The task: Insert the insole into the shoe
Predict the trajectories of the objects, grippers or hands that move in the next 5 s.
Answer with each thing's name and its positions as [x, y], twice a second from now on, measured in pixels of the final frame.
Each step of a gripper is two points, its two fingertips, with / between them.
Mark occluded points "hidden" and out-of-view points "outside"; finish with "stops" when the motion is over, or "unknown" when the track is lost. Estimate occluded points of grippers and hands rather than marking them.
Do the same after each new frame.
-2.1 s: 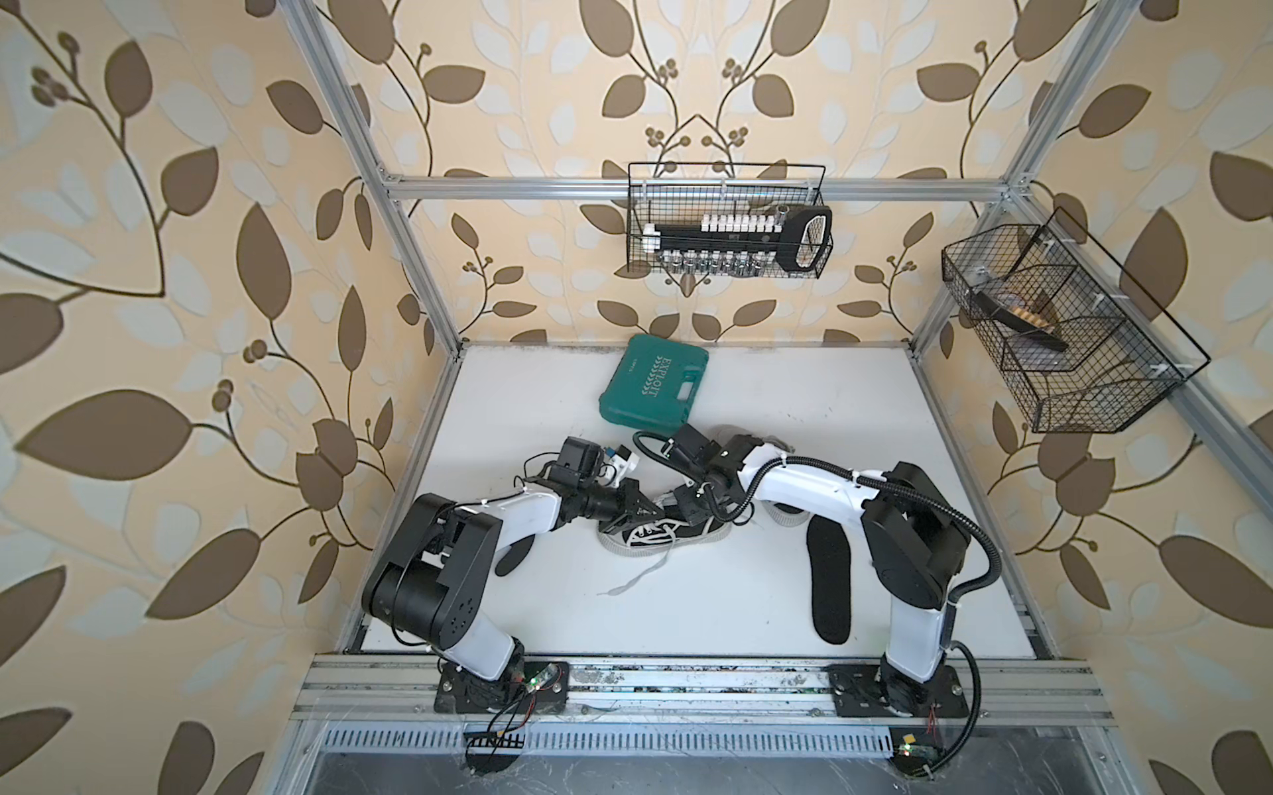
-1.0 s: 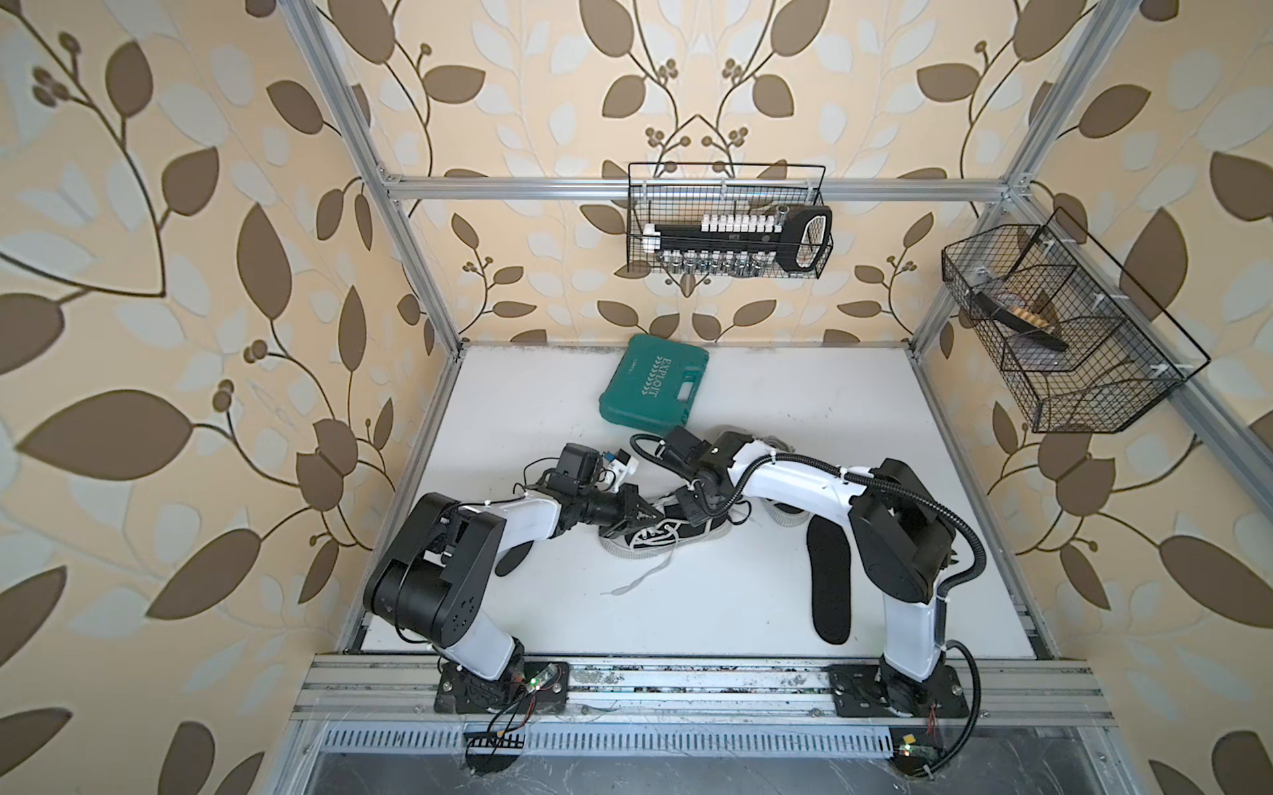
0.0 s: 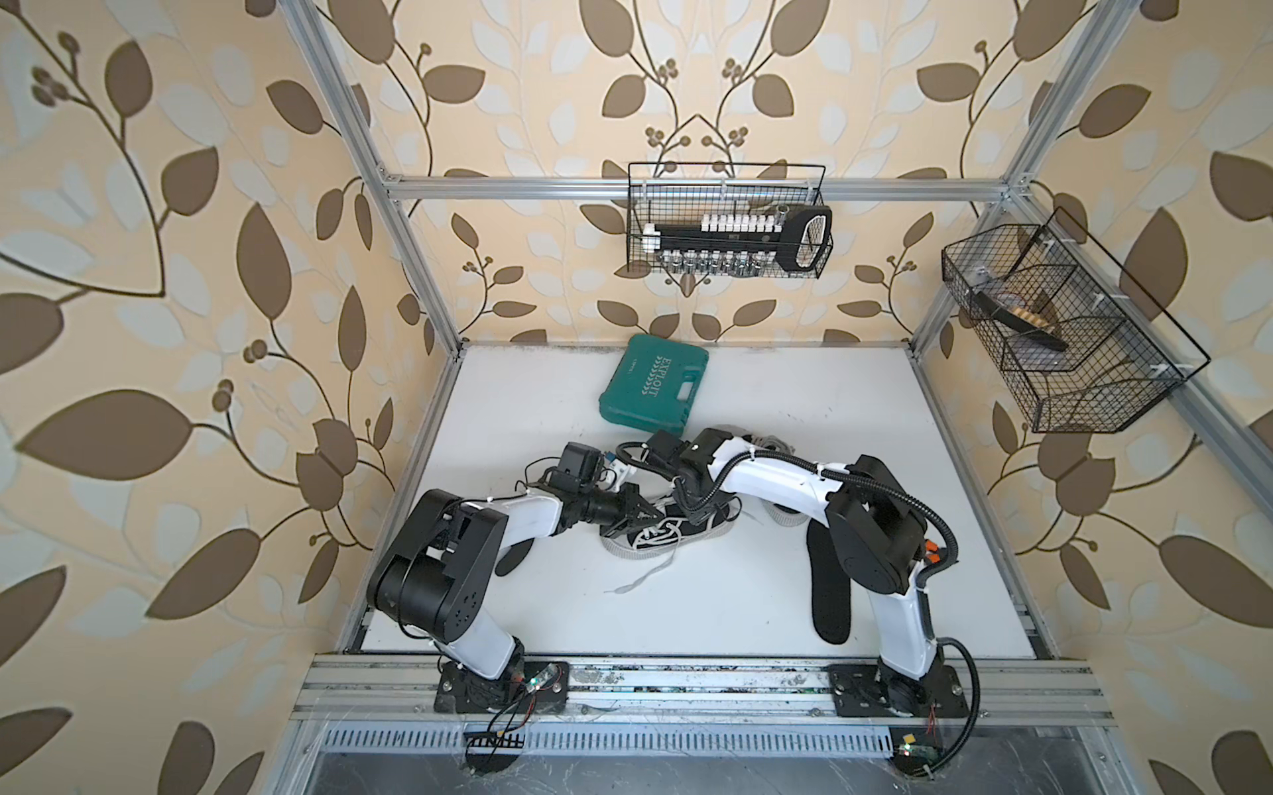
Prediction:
black sneaker with white laces: [668, 525] [668, 525] [666, 524] [665, 524] [668, 527] [668, 527] [660, 523] [647, 517] stops
left gripper: [658, 513]/[652, 521] [658, 513]/[652, 521] [658, 512]/[652, 520] [657, 511]/[651, 519] [658, 513]/[652, 521] [658, 513]/[652, 521] [651, 509]/[642, 516] [640, 503]/[626, 509] [639, 497]/[620, 501] [661, 499]/[637, 501] [649, 477]/[642, 493]
right gripper: [688, 517]/[698, 521] [690, 515]/[700, 519] [687, 507]/[699, 511] [681, 504]/[693, 510] [685, 527]/[697, 531] [687, 527]/[699, 531] [702, 517]/[715, 523] [725, 502]/[739, 509] [744, 489]/[758, 499] [735, 491]/[750, 501] [717, 476]/[733, 492]

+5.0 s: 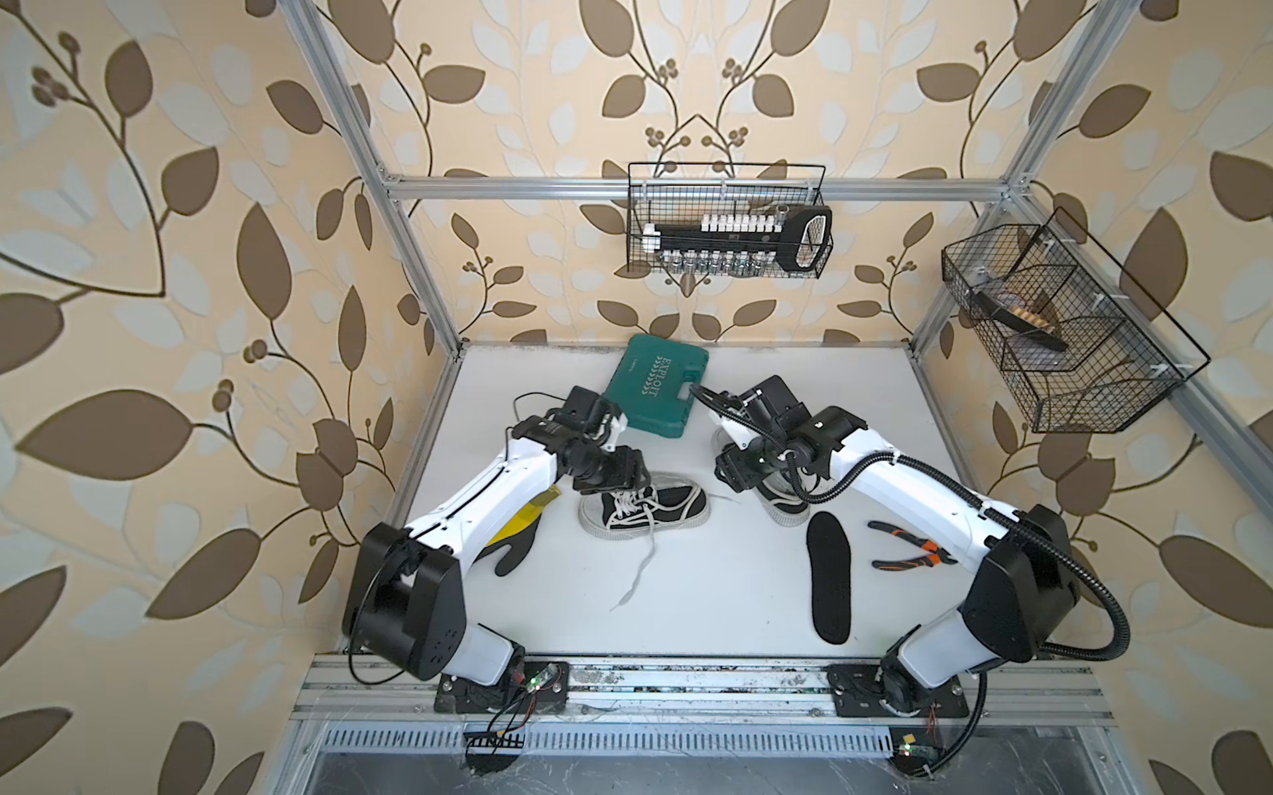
left gripper: [648, 475]/[642, 493] [608, 484]/[606, 501] [587, 490]/[587, 505] [587, 491]/[587, 507] [587, 491]/[587, 507] [588, 490]/[588, 506] [596, 485]/[594, 503] [602, 485]/[600, 505] [605, 483]/[602, 504] stops
right gripper: [716, 475]/[732, 491] [682, 488]/[697, 497] [666, 494]/[678, 503] [668, 491]/[676, 507] [645, 489]/[649, 508] [679, 485]/[684, 504] [815, 500]/[823, 517] [835, 545]/[841, 557] [837, 554]/[843, 565] [837, 556]/[843, 566] [840, 545]/[843, 555]

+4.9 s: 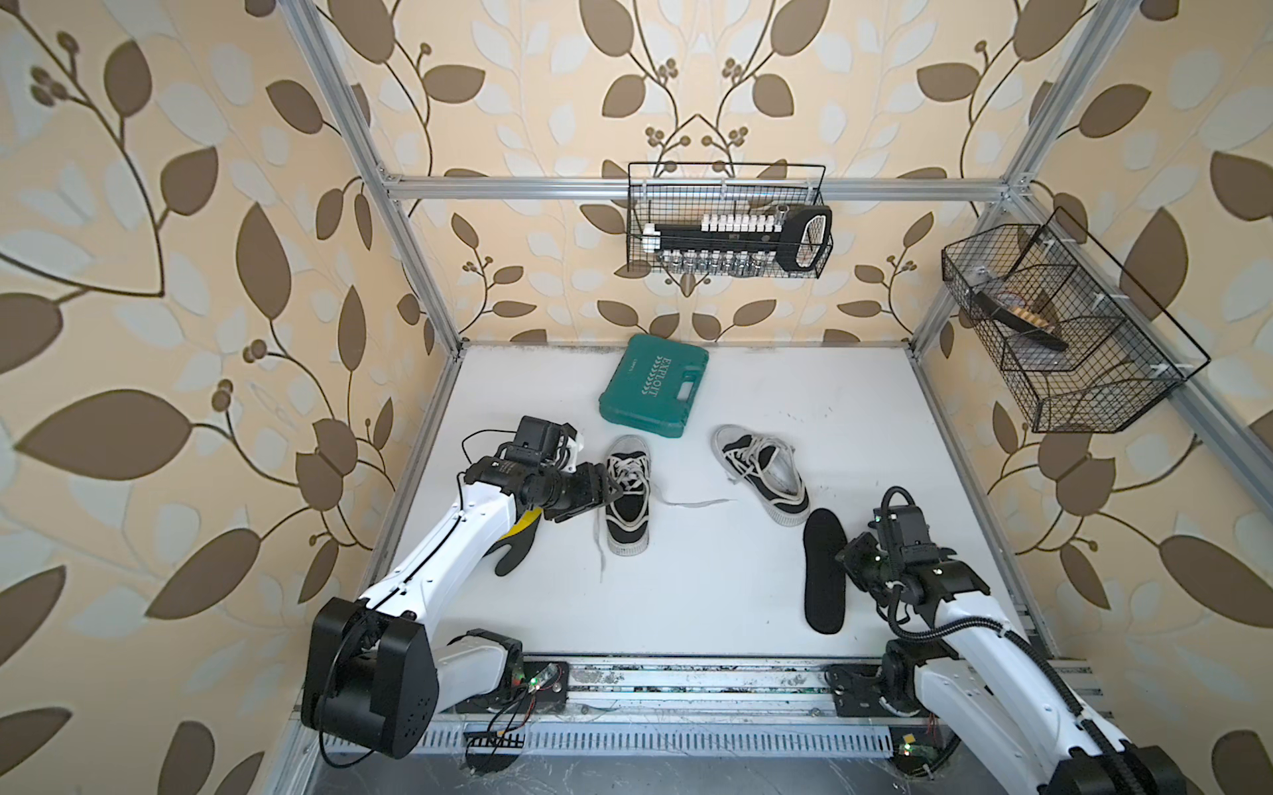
black insole: [824, 570] [835, 531] [778, 491] [706, 490] [656, 490] [654, 483] [654, 477] [657, 477] [651, 487] [656, 487] [645, 492]
left gripper: [609, 477]/[605, 501] [615, 473]/[611, 497] [625, 467]/[619, 491] [635, 469]/[628, 489] [640, 470]/[632, 486] [636, 463]/[629, 478] [635, 459]/[629, 472] [637, 456]/[633, 467] [638, 448]/[634, 460] [636, 441]/[633, 453] [623, 448]/[619, 458]
right gripper: [837, 555]/[841, 564] [847, 519]/[849, 529] [792, 479]/[794, 491] [719, 472]/[722, 484] [667, 465]/[671, 478] [664, 464]/[668, 478] [663, 465]/[667, 479] [665, 469]/[670, 483] [661, 476]/[665, 488] [654, 473]/[660, 483] [653, 483]/[657, 495]

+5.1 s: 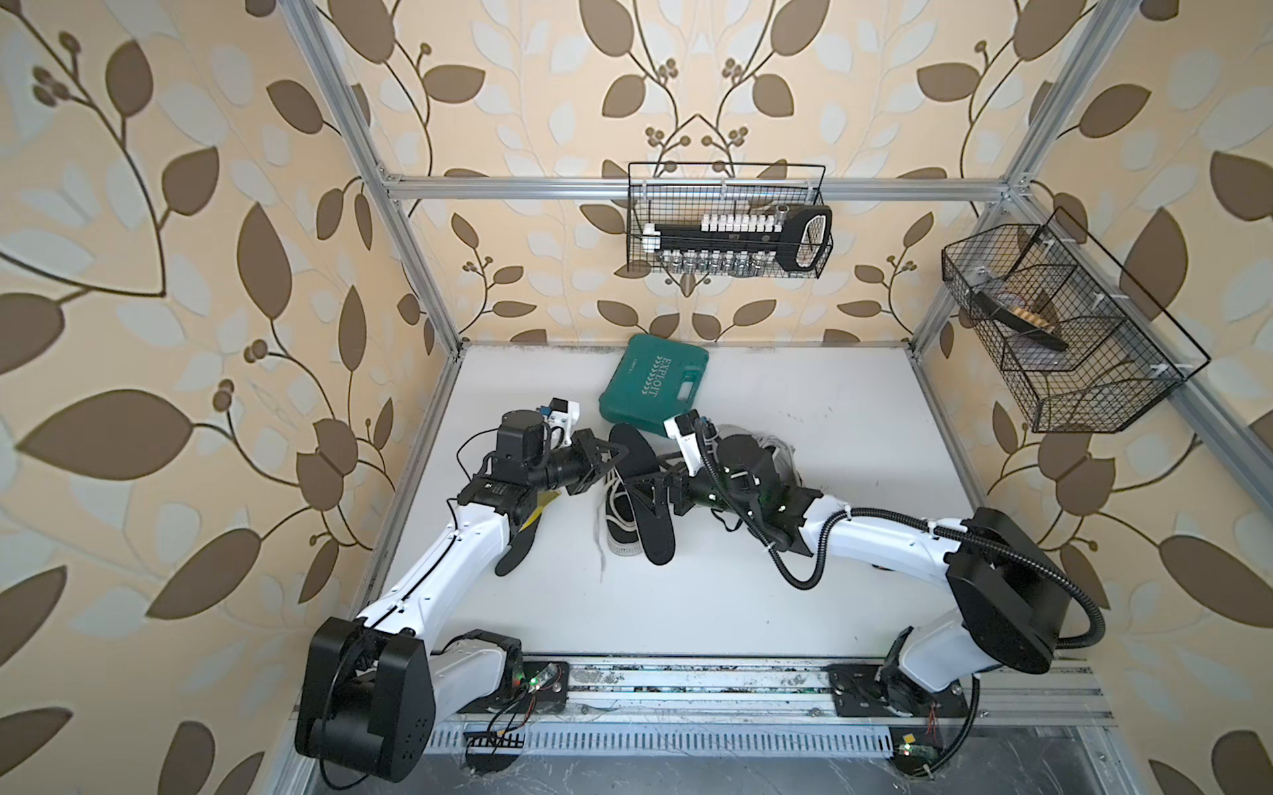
right gripper: [652, 485]/[656, 497] [636, 505]/[642, 515] [640, 499]/[646, 509] [644, 485]/[650, 497] [650, 489]/[656, 499] [648, 493]/[654, 503] [647, 487]/[653, 499] stops

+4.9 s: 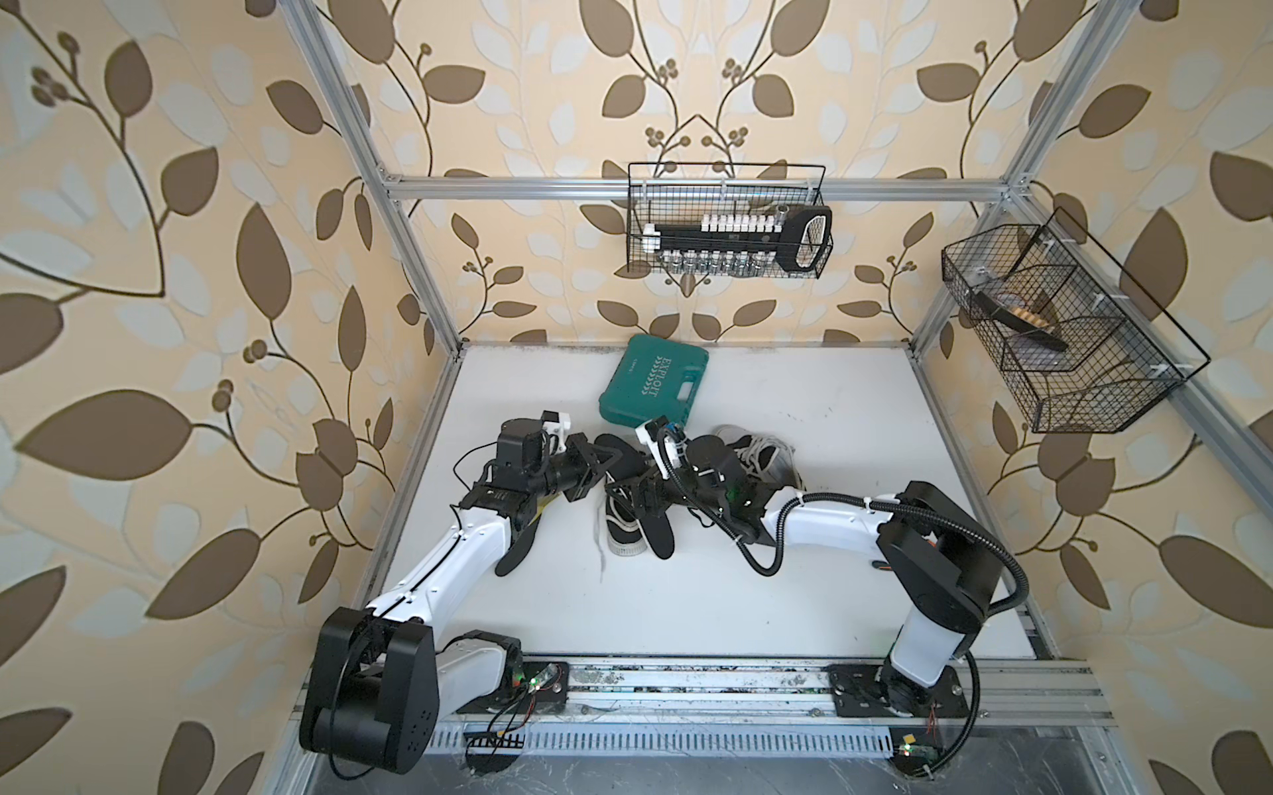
black insole: [639, 491] [640, 491] [661, 492] [769, 474] [843, 482] [870, 483] [870, 481] [869, 481] [868, 481] [862, 485] [853, 493]
left gripper: [601, 447]/[603, 473] [611, 447]/[604, 473] [615, 443]/[605, 470] [650, 448]/[643, 467] [735, 462]/[724, 477] [779, 470]/[764, 482] [787, 466]/[770, 480] [788, 467]/[770, 481] [784, 471]/[770, 482] [774, 469]/[762, 478] [761, 461]/[750, 470]
right gripper: [636, 489]/[642, 501] [639, 488]/[645, 499] [657, 482]/[663, 494] [759, 457]/[764, 469] [831, 459]/[834, 471] [853, 456]/[855, 468] [851, 455]/[852, 467] [848, 455]/[850, 467] [846, 455]/[848, 467] [839, 462]/[844, 474] [829, 472]/[837, 484]

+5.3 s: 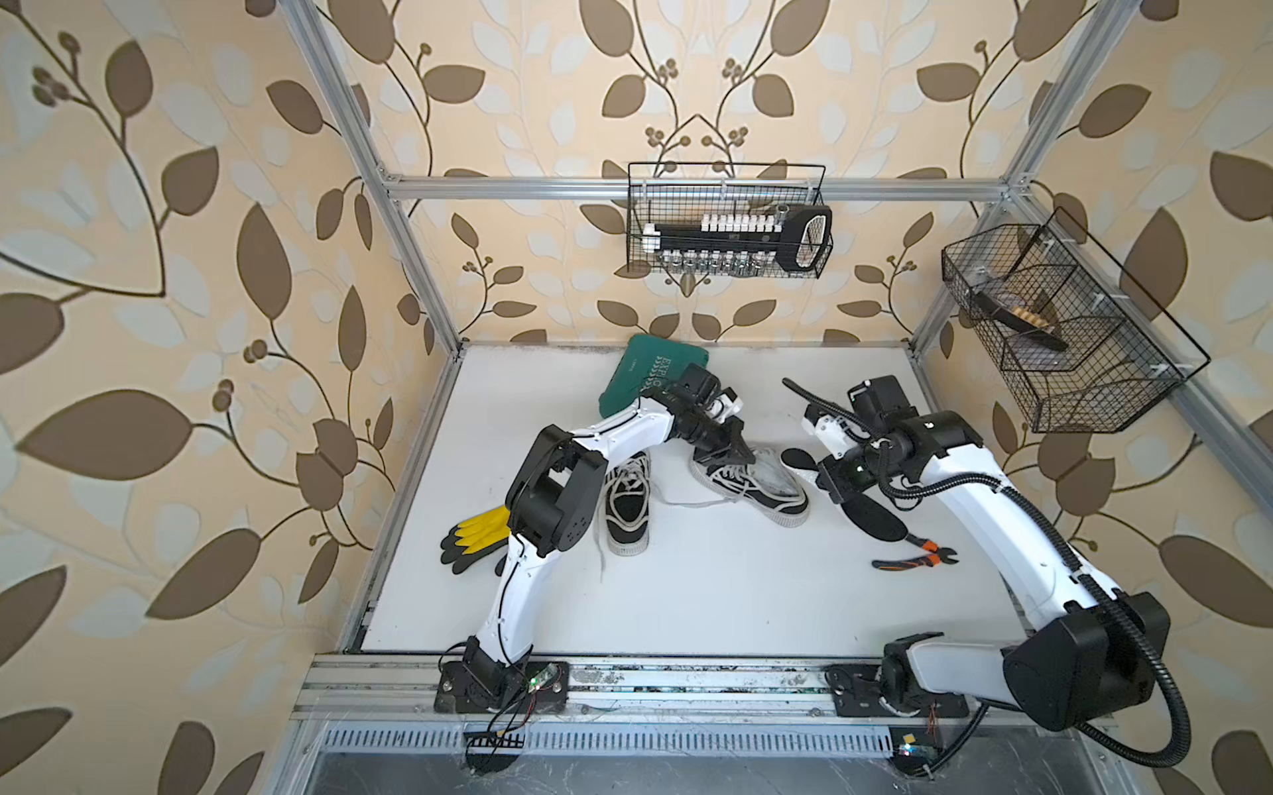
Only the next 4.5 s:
black insole: [847, 497] [836, 495] [817, 489] [798, 483] [786, 481] stops
right gripper: [824, 479]/[833, 491] [806, 478]/[816, 490] [788, 476]/[798, 487] [770, 473]/[780, 485] [763, 472]/[773, 484] [757, 472]/[769, 485] [770, 492]/[786, 508] [780, 501]/[798, 518] [781, 495]/[798, 511] [781, 489]/[798, 504]

